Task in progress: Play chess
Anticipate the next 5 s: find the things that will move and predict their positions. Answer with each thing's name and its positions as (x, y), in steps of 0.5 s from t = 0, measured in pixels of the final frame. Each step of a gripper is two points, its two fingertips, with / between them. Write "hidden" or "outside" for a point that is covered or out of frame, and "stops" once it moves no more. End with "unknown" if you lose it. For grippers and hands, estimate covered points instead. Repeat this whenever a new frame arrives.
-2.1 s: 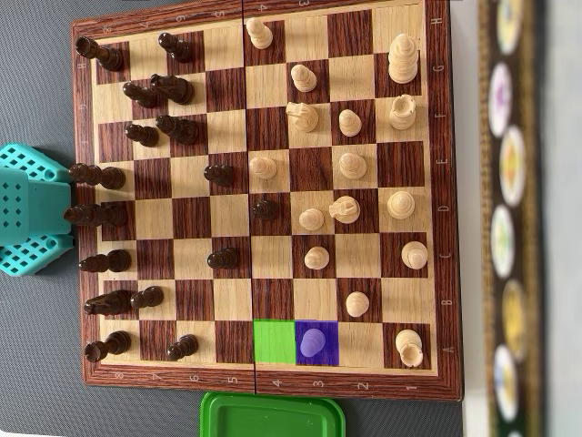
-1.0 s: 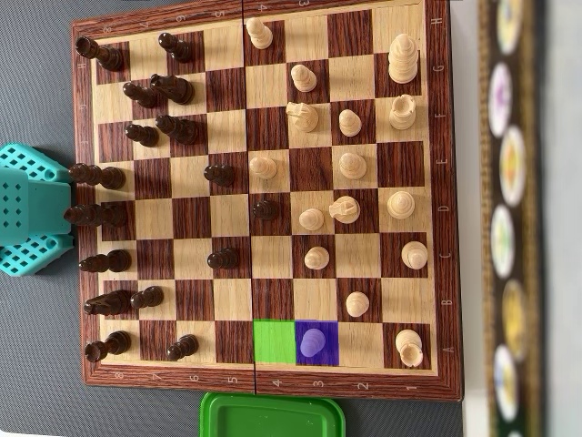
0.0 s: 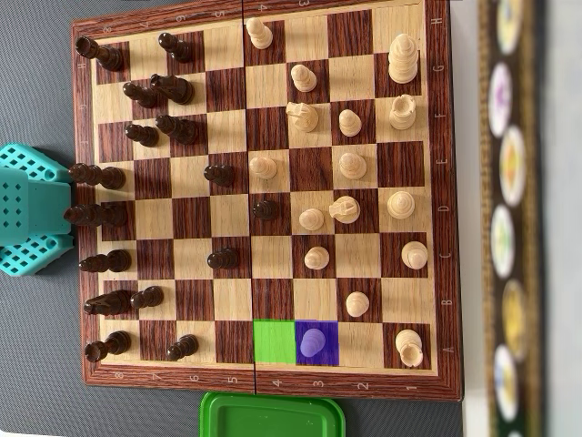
teal robot gripper: outside outside outside outside outside outside outside (72, 184)/(74, 248) (135, 223)/(132, 288) (182, 253)/(177, 312) (229, 283)/(221, 336)

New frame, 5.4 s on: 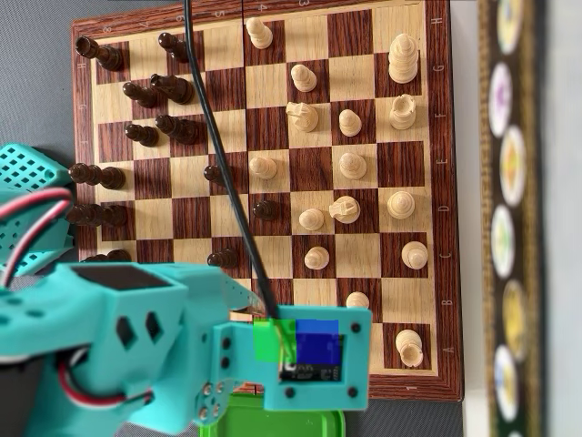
white wooden pawn: hidden hidden hidden (312, 343) (312, 343) (312, 343) (312, 343) (313, 344) (312, 347) (294, 351) (268, 350)
teal robot gripper: (266, 308)/(257, 355) (282, 318)/(272, 360) (298, 327)/(287, 366) (308, 333)/(297, 367) (310, 332)/(301, 363) (312, 333)/(304, 361) (315, 335)/(308, 358) (316, 337)/(309, 356) (315, 341)/(309, 357) (296, 346)/(290, 361) (269, 345)/(263, 361)

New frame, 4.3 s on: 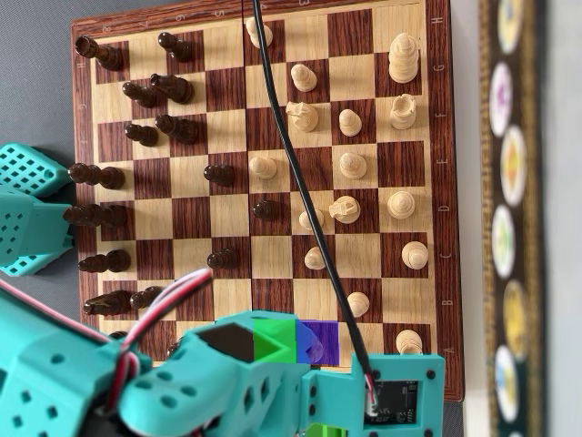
white wooden pawn: (310, 351) (271, 351) (264, 348) (266, 348) stops
teal robot gripper: (312, 345)/(306, 361) (272, 347)/(266, 362) (264, 342)/(258, 358) (266, 342)/(260, 358) (267, 342)/(261, 359) (269, 341)/(262, 361) (270, 339)/(261, 364) (269, 347)/(258, 382) (211, 347)/(196, 398) (188, 296)/(181, 351) (121, 226)/(117, 289)

